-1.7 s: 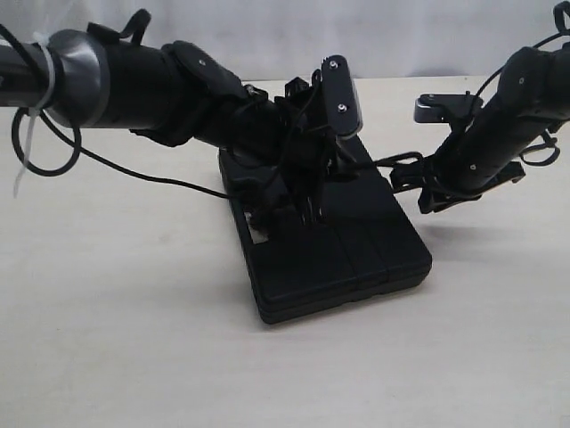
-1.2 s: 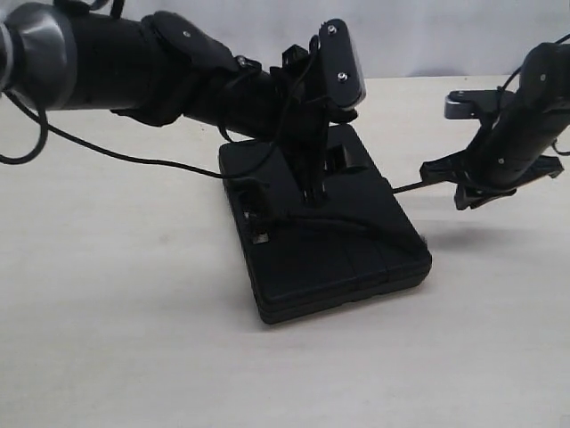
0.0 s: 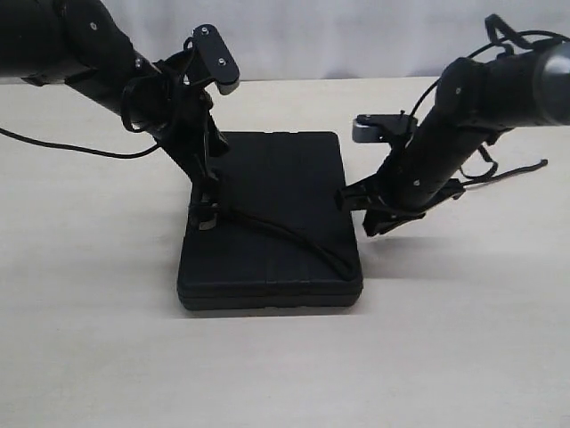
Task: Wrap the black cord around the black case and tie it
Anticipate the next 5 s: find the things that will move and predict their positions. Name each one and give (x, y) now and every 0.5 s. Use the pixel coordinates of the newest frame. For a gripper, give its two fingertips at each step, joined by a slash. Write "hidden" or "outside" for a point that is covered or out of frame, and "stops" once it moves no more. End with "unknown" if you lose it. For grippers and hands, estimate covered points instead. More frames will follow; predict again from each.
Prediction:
black cord: (361, 212) (356, 214) (356, 214) (352, 214) (333, 214) (325, 213) (323, 211) (321, 198) (317, 179) (307, 166) (297, 164)
robot's left gripper: (227, 150)/(227, 150) (227, 138)/(227, 138) (227, 124)/(227, 124) (227, 121)/(227, 121) (229, 117)/(229, 117) (281, 172)/(275, 202) (303, 215)/(289, 242) (299, 208)/(298, 210) (301, 155)/(302, 156) (270, 124)/(271, 125) (257, 118)/(258, 119)
robot's right gripper: (364, 233)/(375, 232) (448, 181)/(479, 201) (463, 191)/(491, 213) (457, 177)/(484, 198) (441, 178)/(444, 179) (408, 176)/(412, 176) (411, 177)/(414, 177) (410, 179)/(414, 179) (409, 177)/(413, 176) (391, 169)/(394, 168) (350, 188)/(352, 185)

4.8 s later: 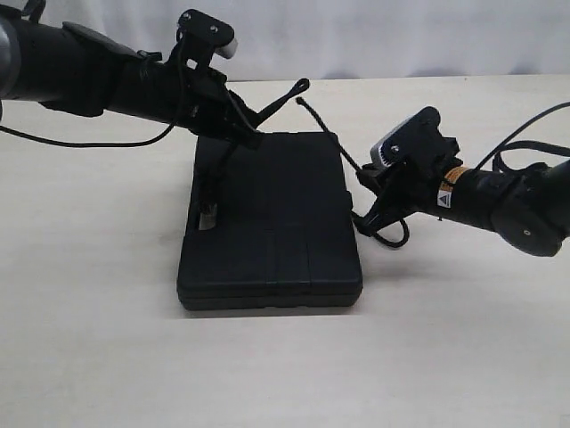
black cord: (298, 163) (295, 165) (297, 166) (299, 167) (299, 169) (297, 170) (294, 169) (291, 167) (288, 168) (286, 164) (284, 150)
robot's left gripper: (259, 120)/(260, 121) (253, 125)/(255, 126) (258, 127)/(259, 127) (278, 136)/(279, 137) (301, 167)/(301, 168) (292, 147)/(304, 181) (284, 108)/(311, 125) (281, 111)/(310, 120) (299, 116)/(300, 116) (309, 92)/(310, 92) (311, 42)/(311, 42)
robot's right gripper: (360, 177)/(363, 174) (346, 184)/(348, 181) (346, 184)/(349, 182) (347, 184)/(350, 181) (338, 173)/(340, 171) (338, 173)/(340, 170) (327, 165)/(329, 163) (314, 166)/(316, 164) (313, 170)/(318, 165) (323, 195)/(349, 166) (314, 184)/(338, 149)

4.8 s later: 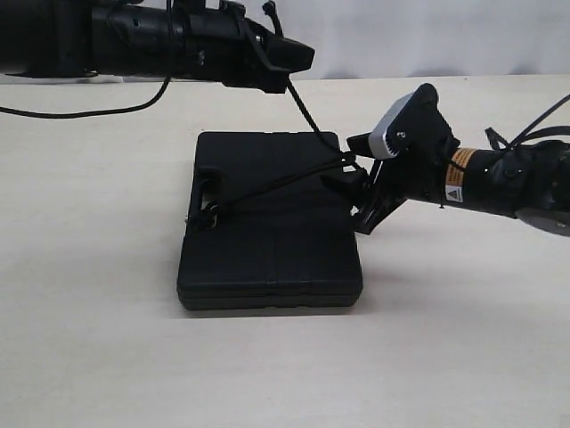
black cord: (285, 152) (281, 148) (281, 150) (282, 150) (292, 156) (309, 162) (318, 158) (335, 153) (338, 150) (341, 151) (348, 153)
robot's left gripper: (311, 57)/(311, 57) (311, 40)/(312, 41) (311, 40)/(312, 41) (322, 41)/(323, 42) (314, 88)/(320, 103) (311, 172)/(308, 217) (288, 189)/(288, 189) (287, 194)/(287, 194) (287, 147)/(290, 172) (280, 178)/(279, 190) (232, 172)/(232, 173)
robot's right gripper: (322, 178)/(349, 146) (319, 179)/(344, 143) (318, 149)/(347, 116) (308, 158)/(335, 130) (340, 133)/(343, 131) (381, 135)/(384, 134) (387, 107)/(391, 106) (413, 119)/(417, 119) (431, 138)/(434, 138) (431, 138)/(434, 138) (438, 138)/(441, 138)

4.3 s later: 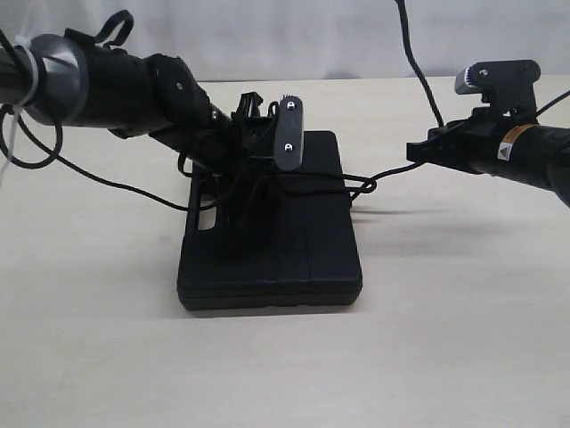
black plastic case: (270, 220) (268, 219) (266, 218) (264, 218) (264, 218) (264, 218) (264, 218) (264, 218) (257, 217) (219, 213) (219, 213)
black cord: (338, 150) (345, 152) (352, 154) (358, 156) (350, 163) (342, 170) (337, 176) (338, 178) (333, 178) (313, 178) (313, 178)
robot's left gripper: (284, 166)/(280, 202) (248, 179)/(248, 180) (233, 173)/(233, 174) (233, 170)/(234, 182) (229, 161)/(231, 183) (224, 137)/(231, 160) (178, 159)/(179, 159) (120, 130)/(120, 130) (98, 146)/(98, 146) (99, 146)/(99, 146) (76, 86)/(76, 86)
robot's right gripper: (431, 138)/(434, 138) (433, 138)/(437, 138) (457, 148)/(461, 148) (456, 155)/(465, 155) (485, 147)/(529, 153) (455, 168)/(458, 167) (394, 210)/(397, 209) (398, 205)/(401, 205) (337, 236)/(339, 235) (305, 238)/(307, 236) (337, 208)/(340, 207)

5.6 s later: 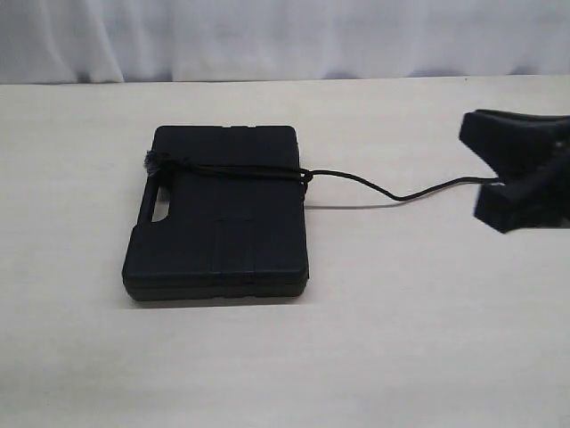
robot's right gripper: (454, 124)/(458, 123) outside outside outside outside outside outside outside outside outside outside

